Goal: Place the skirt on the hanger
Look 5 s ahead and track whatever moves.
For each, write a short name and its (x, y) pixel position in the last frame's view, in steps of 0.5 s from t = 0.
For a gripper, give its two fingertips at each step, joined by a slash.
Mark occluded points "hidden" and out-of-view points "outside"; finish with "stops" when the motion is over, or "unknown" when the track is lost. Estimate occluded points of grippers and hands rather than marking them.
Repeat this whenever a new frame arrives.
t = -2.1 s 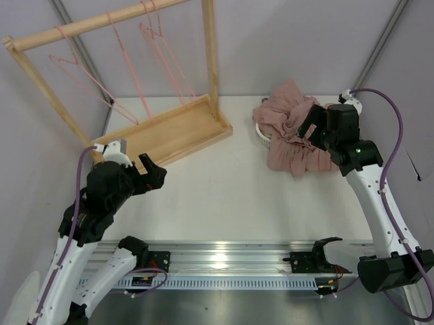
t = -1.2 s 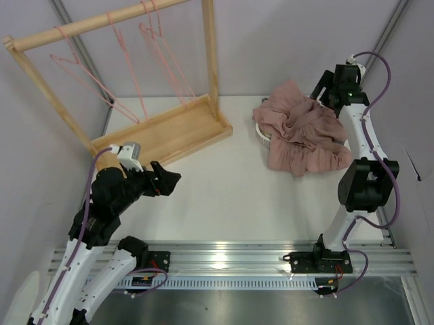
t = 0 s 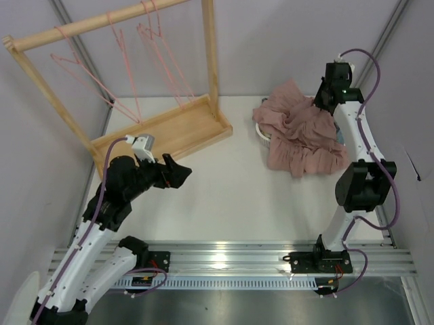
dusty pink ruffled skirt: (300, 131) (274, 144) (236, 193) (233, 229) (233, 229) (233, 228) (240, 218) (244, 189) (234, 180) (231, 184) (230, 186)
robot's left gripper: (171, 168)/(191, 170) (181, 165)/(199, 168) (166, 165)/(186, 168) (189, 186)/(208, 190) (204, 188)/(222, 187) (215, 193)/(230, 196) (227, 181)/(227, 181) (208, 131)/(208, 131) (200, 181)/(200, 181) (198, 179)/(198, 179) (193, 181)/(193, 181)
robot's right gripper: (321, 104)/(321, 104) (285, 47)/(285, 47) (249, 153)/(249, 153) (264, 188)/(264, 188) (269, 198)/(269, 198) (268, 198)/(268, 198) (274, 188)/(274, 188) (282, 125)/(282, 125) (275, 186)/(284, 188) (249, 201)/(263, 195) (233, 220)/(245, 210)

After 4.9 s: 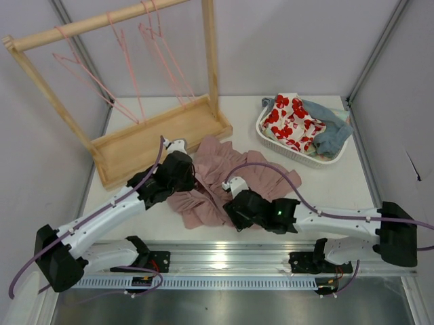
dusty pink ruffled skirt: (231, 186) (229, 187) (227, 188) (227, 182) (228, 210) stops
robot's left gripper: (194, 180)/(194, 180) (192, 184)/(192, 184) (190, 184)/(190, 184) (182, 154)/(182, 154) (196, 187)/(196, 187) (201, 192)/(201, 192) (191, 187)/(208, 187) (162, 148)/(187, 146) (80, 125)/(108, 107) (90, 101)/(114, 86) (97, 99)/(112, 90)
robot's right gripper: (232, 219)/(244, 209) (230, 217)/(241, 208) (236, 209)/(236, 209) (268, 142)/(268, 142) (271, 180)/(271, 180) (263, 183)/(263, 183) (261, 182)/(261, 182) (261, 182)/(261, 182) (262, 182)/(262, 182) stops

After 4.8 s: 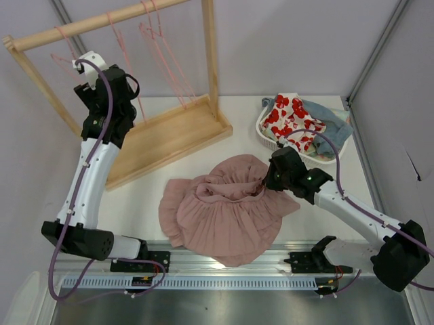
dusty pink ruffled skirt: (229, 211) (229, 211) (228, 211) (227, 211) (227, 211) (227, 211) (227, 211) (228, 211) (229, 212) (234, 213) (242, 214)
pink wire hanger: (89, 81) (88, 82) (80, 79) (81, 84) (102, 133) (142, 181) (174, 195) (199, 190) (217, 186) (233, 185) (244, 187)
robot's left gripper: (95, 100)/(115, 87) (96, 102)/(105, 96) (93, 99)/(93, 99) (87, 86)/(87, 86) (108, 148)/(108, 148) (143, 198)/(143, 198) (166, 212)/(166, 212) (188, 199)/(188, 199) (201, 195)/(201, 195) (220, 192)/(220, 192) (227, 191)/(227, 191)
robot's right gripper: (264, 182)/(264, 182) (265, 182)/(265, 182) (264, 183)/(264, 183) (262, 177)/(262, 177) (263, 177)/(263, 177) (259, 170)/(259, 170) (265, 174)/(265, 174) (273, 186)/(273, 186) (269, 185)/(269, 185) (264, 181)/(264, 181) (264, 182)/(264, 182)

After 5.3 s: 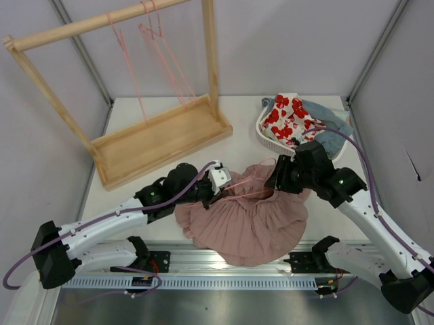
dusty pink ruffled skirt: (244, 215) (245, 215) (245, 215) (245, 215) (246, 214) (246, 214) (248, 212) (248, 212) (248, 211) (250, 210) (255, 210)
pink wire hanger: (245, 189) (246, 189) (247, 189) (247, 189) (247, 190) (248, 190) (251, 190) (256, 193) (259, 192) (262, 193) (268, 192)
robot's left gripper: (229, 194)/(229, 194) (232, 194)/(232, 194) (233, 195)/(233, 195) (233, 195)/(233, 195) (233, 196)/(233, 196) (233, 198)/(233, 198) (237, 198)/(237, 198) (240, 202)/(240, 202) (244, 198)/(244, 198) (247, 200)/(247, 200) (242, 186)/(250, 200)
robot's right gripper: (266, 184)/(275, 186) (274, 186)/(287, 186) (266, 178)/(279, 175) (267, 179)/(276, 175) (271, 180)/(283, 177) (272, 180)/(284, 176) (273, 179)/(281, 177) (269, 174)/(283, 172) (259, 178)/(273, 176) (263, 170)/(270, 170) (277, 170)/(277, 170)

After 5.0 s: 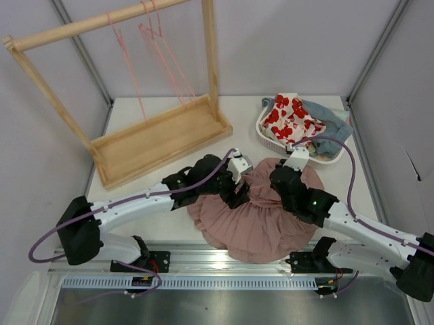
dusty pink ruffled skirt: (256, 210) (258, 210) (258, 210) (259, 210) (261, 209) (261, 207) (258, 203) (252, 194) (246, 190) (240, 185) (238, 185)
pink wire hanger: (269, 192) (273, 192) (274, 192) (275, 192) (279, 187) (280, 178) (273, 170) (263, 166) (255, 163) (249, 161) (246, 159)
robot's left gripper: (240, 183)/(250, 199) (230, 156)/(250, 168) (233, 173)/(247, 182) (243, 179)/(244, 179) (234, 179)/(234, 179) (231, 174)/(231, 174) (220, 162)/(220, 162) (211, 150)/(211, 150) (218, 148)/(218, 148) (229, 143)/(229, 143) (227, 153)/(231, 155)
robot's right gripper: (278, 170)/(278, 170) (284, 172)/(284, 172) (286, 172)/(286, 172) (288, 172)/(288, 172) (300, 168)/(300, 168) (305, 162)/(306, 162) (299, 156)/(299, 156) (287, 156)/(287, 156) (274, 146)/(274, 146) (262, 143)/(262, 143) (260, 136)/(260, 136)

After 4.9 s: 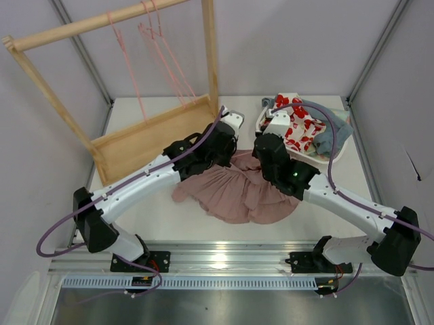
dusty pink ruffled skirt: (239, 186) (228, 183) (220, 186) (218, 188) (216, 188) (214, 190) (213, 193) (213, 194) (213, 194) (205, 199) (197, 203)
pink wire hanger: (247, 159) (240, 156) (234, 157) (233, 158) (231, 158) (229, 159) (227, 161) (226, 161) (225, 162) (214, 166) (201, 170)
robot's left gripper: (228, 153)/(231, 154) (199, 140)/(221, 159) (212, 136)/(229, 161) (224, 150)/(235, 162) (220, 159)/(228, 167) (215, 148)/(226, 159) (221, 156)/(227, 163) (221, 163)/(221, 163) (222, 166)/(222, 166) (215, 169)/(215, 169) (183, 185)/(183, 185)
robot's right gripper: (261, 136)/(261, 136) (249, 121)/(249, 121) (231, 125)/(231, 125) (232, 123)/(232, 123) (234, 123)/(234, 123) (230, 126)/(231, 126) (228, 128)/(229, 128) (228, 129)/(228, 129) (226, 130)/(228, 130) (216, 132)/(242, 122) (265, 117)/(292, 118)

